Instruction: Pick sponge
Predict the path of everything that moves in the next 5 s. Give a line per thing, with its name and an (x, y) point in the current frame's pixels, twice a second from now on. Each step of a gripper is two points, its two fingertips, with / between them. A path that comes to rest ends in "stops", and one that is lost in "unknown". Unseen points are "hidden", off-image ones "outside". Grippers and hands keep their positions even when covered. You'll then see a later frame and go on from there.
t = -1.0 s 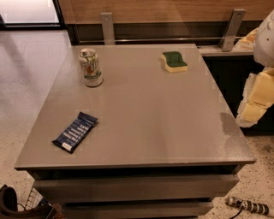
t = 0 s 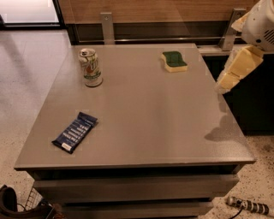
robot gripper with yellow fingers: (218, 91)/(232, 27) (197, 78)/(222, 28) (176, 65)/(211, 30) (162, 57)/(204, 31) (160, 58)/(200, 35) (158, 60)/(196, 42) (158, 65)/(194, 49) (158, 70)/(193, 55) (164, 66)/(188, 59) (166, 65)/(185, 60) (167, 65)/(185, 59)

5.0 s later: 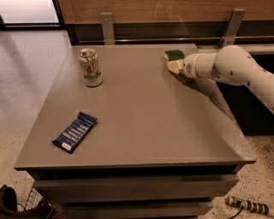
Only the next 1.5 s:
green and yellow sponge: (176, 59) (172, 56) (173, 46) (176, 38)
robot gripper with yellow fingers: (167, 65)/(185, 59) (166, 62)/(183, 56) (169, 53)/(184, 44) (172, 46)/(187, 35)

